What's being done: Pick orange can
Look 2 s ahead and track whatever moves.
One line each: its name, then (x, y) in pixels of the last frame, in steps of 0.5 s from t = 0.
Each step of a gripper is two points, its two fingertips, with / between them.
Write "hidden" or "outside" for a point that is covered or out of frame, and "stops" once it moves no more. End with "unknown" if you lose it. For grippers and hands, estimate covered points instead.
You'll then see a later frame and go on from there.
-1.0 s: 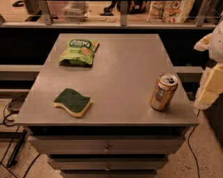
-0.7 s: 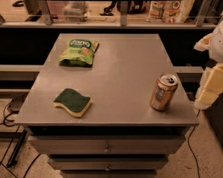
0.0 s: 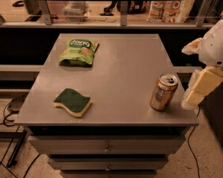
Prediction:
orange can: (164, 92) (164, 92) (164, 92) (162, 91) (161, 78)
robot gripper: (183, 51)/(186, 107) (170, 59)/(172, 107) (162, 72)/(164, 107) (161, 75)/(162, 95) (161, 61)/(162, 81)

